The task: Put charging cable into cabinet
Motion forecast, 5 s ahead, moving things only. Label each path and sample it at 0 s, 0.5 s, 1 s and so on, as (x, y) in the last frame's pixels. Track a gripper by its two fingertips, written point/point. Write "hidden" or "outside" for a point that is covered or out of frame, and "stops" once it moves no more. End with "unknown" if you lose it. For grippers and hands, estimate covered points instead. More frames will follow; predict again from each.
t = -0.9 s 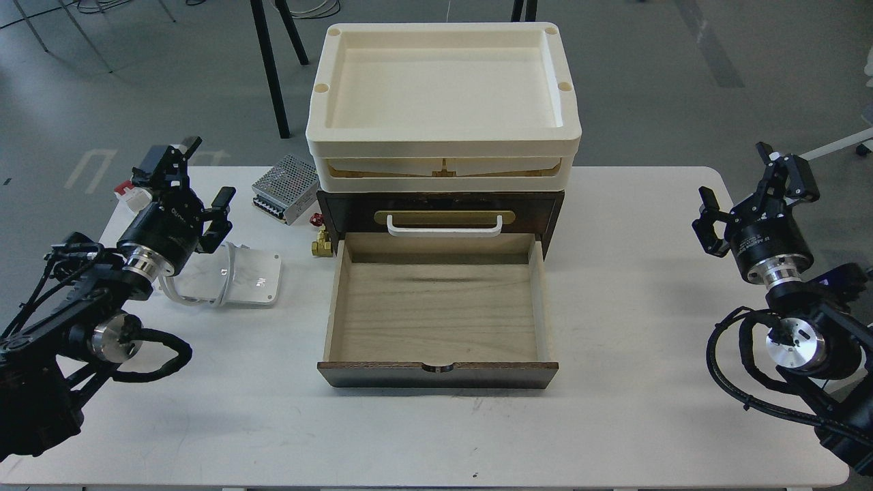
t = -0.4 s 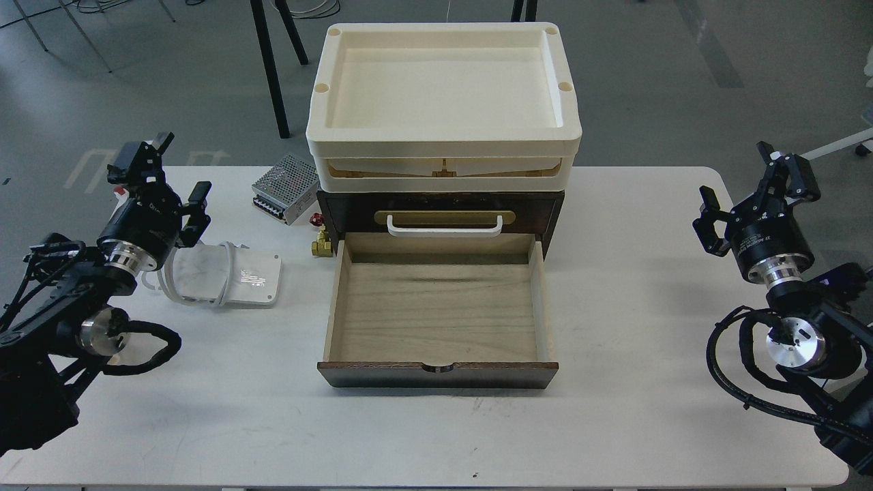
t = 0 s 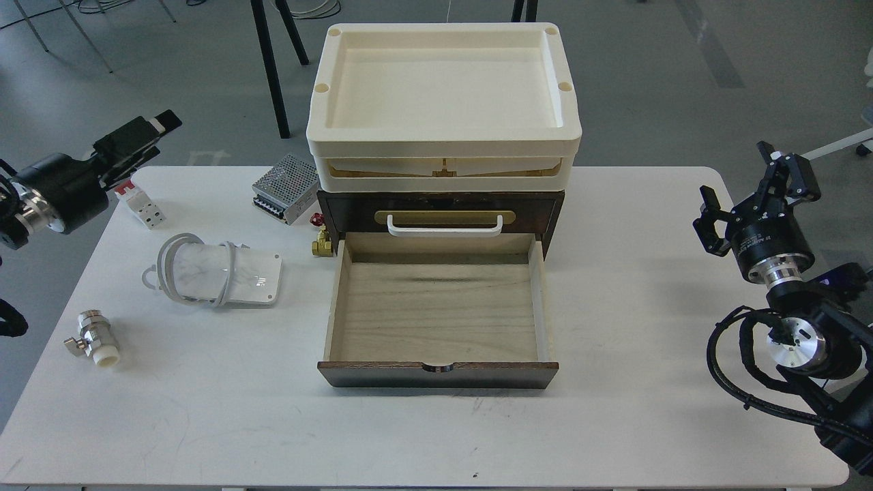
white power strip with coiled cable: (218, 273) (218, 273) (218, 273) (218, 273) (217, 273) (201, 255) (144, 194) (140, 85) (186, 12) (302, 5) (432, 93)
robot's left gripper: (176, 123)/(154, 149) (155, 211)/(104, 204) (176, 258)/(127, 255) (182, 241)/(153, 239) (172, 256)/(155, 253) (150, 233)/(148, 233) (83, 181)/(82, 182) (61, 87)/(61, 89) outside outside (395, 6)/(394, 7)

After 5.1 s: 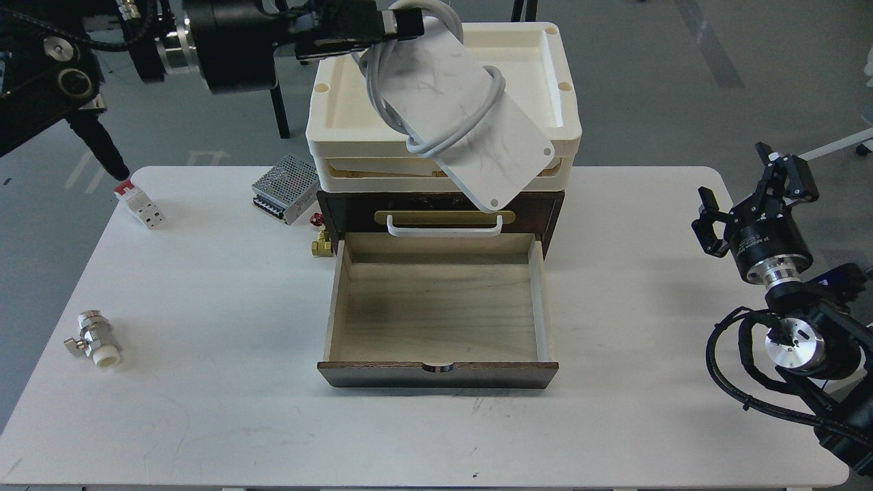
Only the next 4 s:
white power strip with coiled cable: (454, 108) (480, 238) (490, 264) (482, 294) (463, 307) (455, 311) stops
robot's left gripper: (415, 25)/(413, 26) (466, 168)/(465, 168) (466, 210)/(464, 210) (457, 249)/(454, 249) (437, 262)/(425, 261) (442, 255)/(412, 256) (389, 222)/(366, 231) (236, 165)/(243, 208) (157, 176)/(190, 220)

